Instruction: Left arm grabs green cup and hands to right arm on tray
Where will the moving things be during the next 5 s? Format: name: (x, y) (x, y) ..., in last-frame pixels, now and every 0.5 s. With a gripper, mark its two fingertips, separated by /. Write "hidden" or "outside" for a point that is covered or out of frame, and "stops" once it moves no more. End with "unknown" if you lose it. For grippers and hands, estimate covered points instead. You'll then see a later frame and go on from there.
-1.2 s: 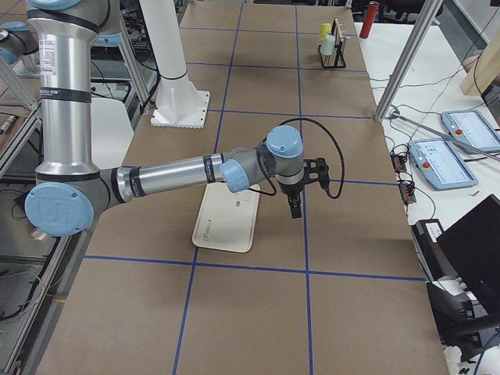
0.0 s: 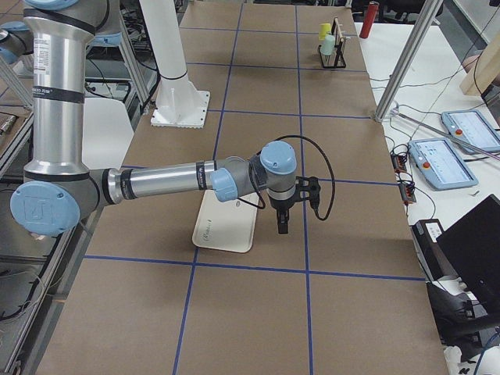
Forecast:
robot's left gripper: outside/(269, 3) outside/(270, 4) (275, 2)/(274, 7) (295, 13)/(294, 19) (312, 28)/(312, 36) (318, 36)/(318, 45) (320, 38)/(320, 47) (322, 39)/(323, 49) (323, 40)/(324, 50) stops

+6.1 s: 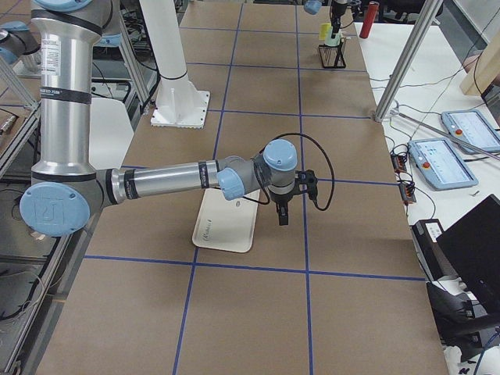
pale green cup: (332, 37) (323, 35) (314, 33) (304, 33) (293, 42) (282, 50) (273, 47) (266, 43) (259, 44) (253, 46) (249, 47)
robot's left gripper: (326, 39)/(327, 45) (329, 26)/(330, 31) (317, 21)/(319, 25) (297, 39)/(300, 41) (284, 51)/(288, 48) (274, 57)/(279, 50) (265, 50)/(271, 39) (255, 49)/(262, 37) (249, 51)/(256, 38) (244, 53)/(251, 41) (243, 53)/(250, 40)
robot's right gripper: (280, 198)/(283, 222) (282, 194)/(286, 217) (286, 183)/(290, 206) (294, 154)/(295, 176) (291, 127)/(291, 150) (281, 107)/(282, 130) (268, 86)/(269, 109) (259, 71)/(258, 93) (250, 66)/(248, 85) (253, 57)/(250, 76) (255, 55)/(252, 73)

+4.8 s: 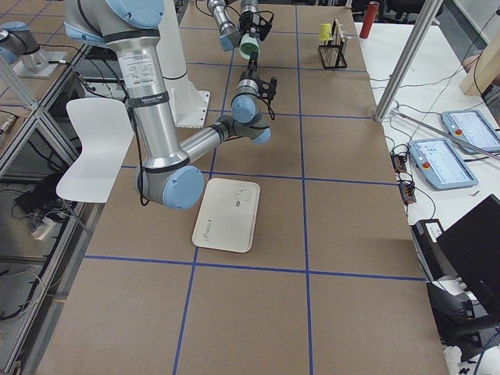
pale green cup: (249, 47) (249, 46) (249, 47) (250, 49) (249, 52) (247, 52) (246, 52) (252, 61) (268, 85) (279, 117) (288, 152)
robot's left gripper: (243, 53)/(250, 41) (242, 53)/(249, 40) (243, 53)/(250, 41) (243, 56)/(251, 43) (241, 60)/(249, 48) (237, 62)/(245, 49) (239, 59)/(249, 41) (251, 56)/(261, 38) (270, 57)/(277, 43) (287, 52)/(291, 45) (291, 40)/(294, 38)
robot's right gripper: (255, 55)/(252, 74) (255, 54)/(252, 73) (251, 53)/(248, 71) (248, 52)/(246, 69) (247, 56)/(246, 64) (246, 57)/(245, 63) (244, 59)/(244, 60) (249, 62)/(248, 63) (267, 87)/(267, 88) (283, 119)/(283, 120) (295, 152)/(295, 153)

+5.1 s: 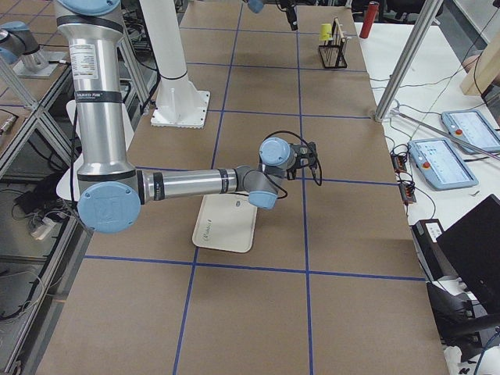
pale green cup: (290, 159) hidden hidden (253, 203) (245, 203) (237, 203) (230, 204) (227, 208) stops
robot's left gripper: (291, 38)/(293, 36) (290, 24)/(290, 28) (287, 13)/(286, 20) (281, 11)/(280, 19) (273, 10)/(271, 16) (271, 8)/(269, 15) (271, 8)/(269, 15) (271, 8)/(269, 15) (272, 8)/(270, 15) (272, 7)/(270, 14) (269, 0)/(266, 7)
robot's right gripper: (295, 161)/(295, 162) (279, 202)/(279, 203) (259, 214)/(259, 214) (253, 213)/(253, 213) (246, 213)/(246, 214) (237, 207)/(237, 208) (233, 209)/(233, 209) (232, 212)/(232, 213) (231, 214)/(231, 215) (234, 198)/(236, 216) (245, 194)/(246, 217)

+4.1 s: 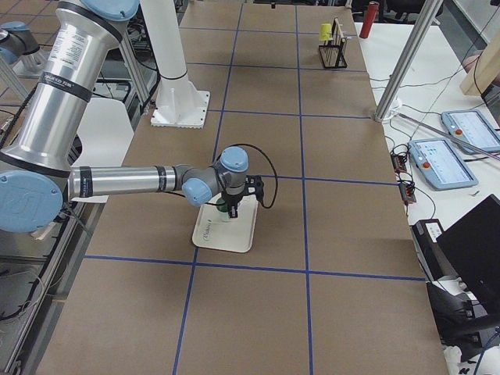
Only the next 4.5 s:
robot's left gripper: (272, 8)/(270, 15) (272, 6)/(269, 12) outside/(264, 4) outside/(259, 2) outside/(259, 2) outside/(261, 1) outside/(262, 0) stops
robot's right gripper: (231, 210)/(232, 218) (238, 195)/(240, 215) (245, 196)/(246, 219) (244, 207)/(243, 231) (244, 213)/(243, 238) (243, 222)/(243, 247) (248, 222)/(249, 248) stops

